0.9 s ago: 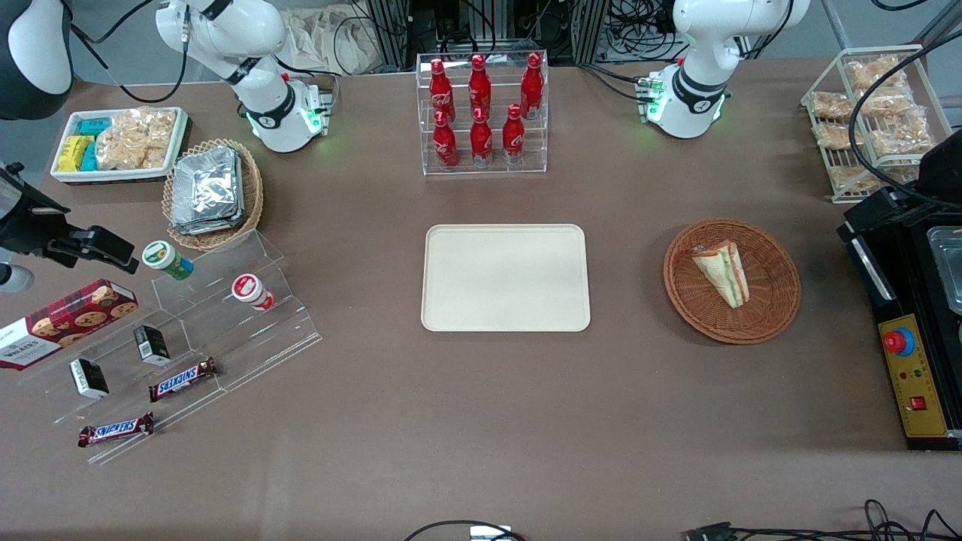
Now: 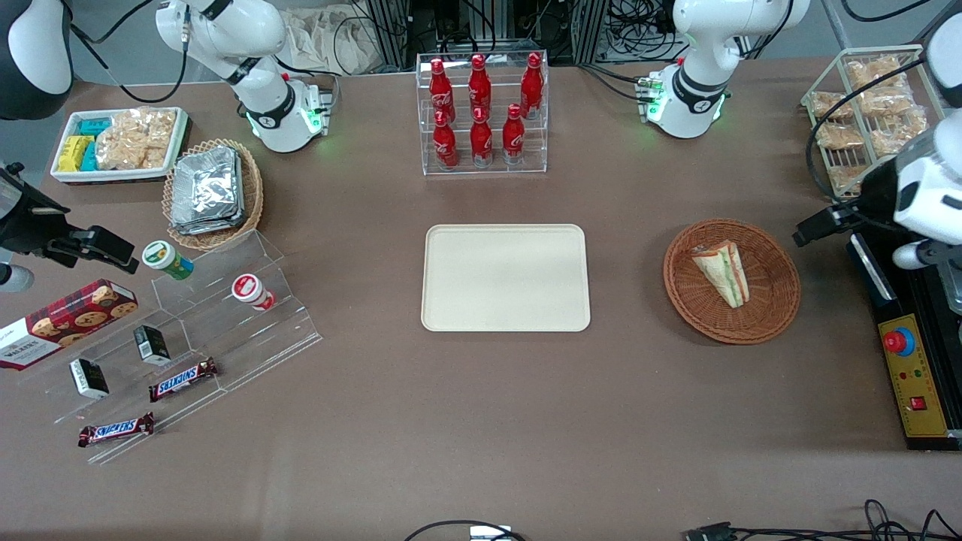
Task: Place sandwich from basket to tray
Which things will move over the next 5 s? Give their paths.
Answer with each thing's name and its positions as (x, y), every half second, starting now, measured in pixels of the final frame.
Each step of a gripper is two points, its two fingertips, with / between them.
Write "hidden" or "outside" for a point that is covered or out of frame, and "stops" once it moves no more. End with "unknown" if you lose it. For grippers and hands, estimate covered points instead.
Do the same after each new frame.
wrapped triangular sandwich: (724, 272) (724, 272) (724, 272) (724, 272) (724, 272) (751, 251) (816, 207) (813, 205) (708, 224) (628, 231) (587, 258)
gripper: (797, 241)/(847, 224) (733, 254)/(772, 235) (715, 267)/(750, 250) (706, 272)/(739, 256) (710, 271)/(724, 264) (738, 246)/(746, 242) (812, 187)/(823, 184) (810, 191)/(822, 189) (700, 199)/(713, 199) (609, 198)/(621, 198) (574, 225)/(584, 225)

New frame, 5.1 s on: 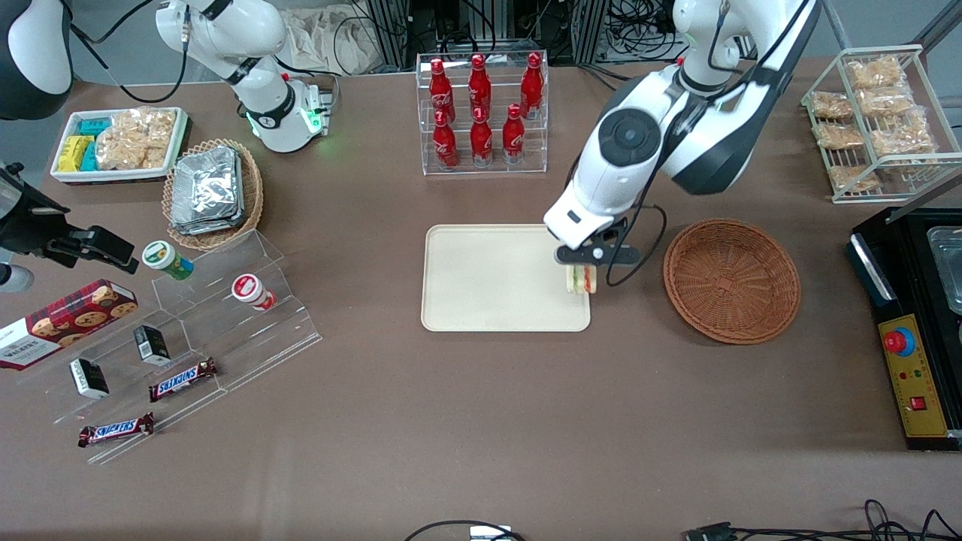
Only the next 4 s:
wrapped triangular sandwich: (580, 269) (557, 280) stops
gripper: (574, 241)/(584, 241) (550, 272)/(559, 272) (546, 270)/(555, 270) (550, 268)/(559, 268) (541, 272)/(577, 271) (561, 254)/(608, 248) (686, 239)/(744, 234) (777, 225)/(838, 216) (791, 217)/(852, 211)

